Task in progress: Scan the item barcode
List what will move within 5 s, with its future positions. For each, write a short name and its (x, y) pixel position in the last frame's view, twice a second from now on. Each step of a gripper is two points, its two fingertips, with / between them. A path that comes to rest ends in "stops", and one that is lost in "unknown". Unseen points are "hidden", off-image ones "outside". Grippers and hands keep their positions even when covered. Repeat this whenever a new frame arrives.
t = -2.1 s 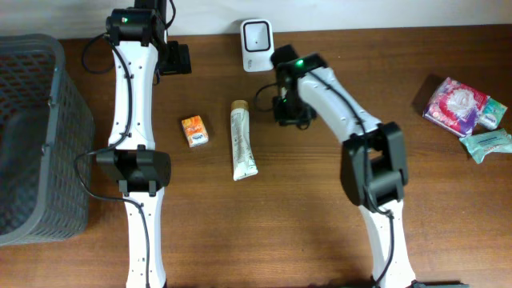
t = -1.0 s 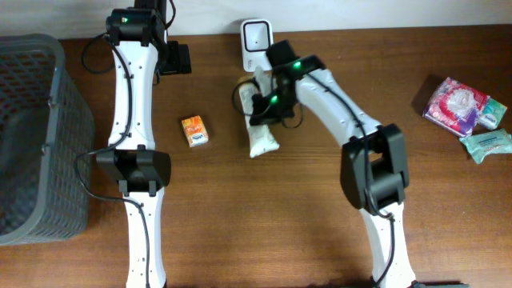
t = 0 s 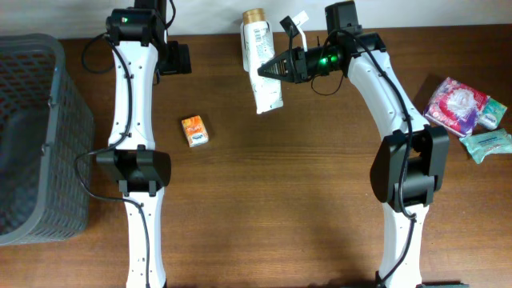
white tube with gold cap: (262, 61) (296, 104) (304, 122) (296, 119) (290, 93) (280, 53) (383, 88) (425, 103) stops
small orange packet: (195, 131) (195, 131) (195, 131) (195, 131) (195, 131) (195, 131) (195, 131) (195, 131) (195, 131) (216, 133) (267, 138)
robot's left gripper: (144, 74)/(183, 69) (144, 74)/(183, 69) (144, 74)/(183, 69) (144, 74)/(183, 70) (144, 74)/(183, 70) (144, 74)/(183, 69) (144, 74)/(183, 69) (144, 74)/(183, 69) (162, 84)/(199, 77) (199, 126)/(206, 125) (248, 91)/(283, 93)
robot's right gripper: (260, 72)/(260, 72) (312, 111)/(313, 111) (290, 128)/(305, 124) (295, 112)/(314, 112) (280, 40)/(280, 40) (254, 50)/(254, 50) (414, 77)/(414, 77) (363, 46)/(392, 58) (315, 81)/(347, 85) (330, 78)/(362, 84) (330, 78)/(362, 85)

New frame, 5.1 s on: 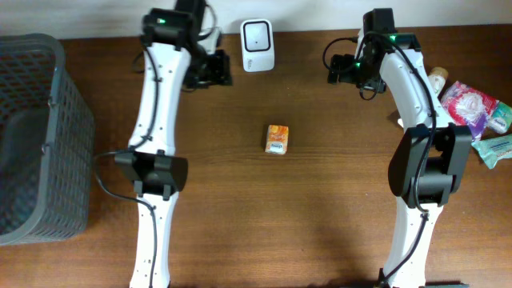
small orange packet: (277, 139) (277, 139) (242, 125) hidden hidden (218, 130) (233, 124) (249, 116) (271, 85) (254, 95) (267, 101)
robot's left gripper: (214, 86)/(236, 83) (264, 143)/(273, 143) (240, 126)/(240, 126) (206, 114)/(206, 114) (256, 122)/(275, 126) (153, 90)/(190, 87) (154, 95)/(190, 92) stops
robot's right gripper: (330, 78)/(362, 85) (330, 78)/(362, 85) (330, 78)/(362, 85) (330, 78)/(362, 85) (330, 78)/(362, 85) (284, 81)/(309, 89) (217, 131)/(231, 136) (257, 111)/(257, 111) (272, 85)/(272, 85) (259, 95)/(259, 95) (289, 65)/(289, 65)

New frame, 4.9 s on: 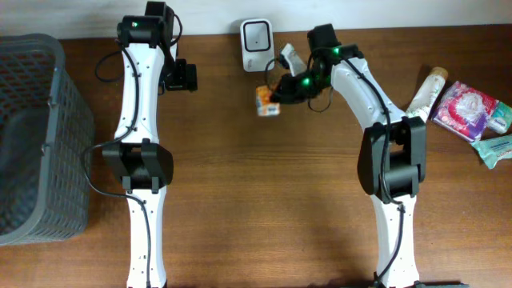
small orange packet: (267, 101) hidden (398, 80) stops
robot's left gripper: (154, 93)/(191, 91) (154, 93)/(191, 91) (154, 93)/(191, 90) (154, 93)/(191, 91) (155, 94)/(191, 91) (155, 94)/(192, 91) (156, 94)/(192, 91) (156, 94)/(193, 91) (156, 93)/(193, 91) (156, 94)/(193, 92) (178, 83)/(215, 85)
robot's right gripper: (274, 97)/(274, 97) (262, 26)/(262, 26) (403, 67)/(414, 70) (394, 80)/(439, 82) (366, 189)/(405, 191) (368, 170)/(410, 162) (344, 184)/(384, 170) (355, 177)/(397, 169) (359, 175)/(401, 171) stops

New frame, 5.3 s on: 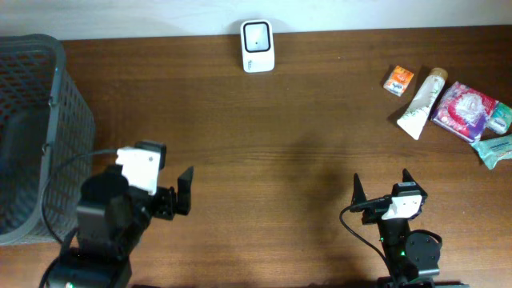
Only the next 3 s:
robot's left gripper: (143, 159)/(190, 168) (142, 172)/(187, 180) (136, 182)/(179, 183) (126, 185)/(169, 182) stops

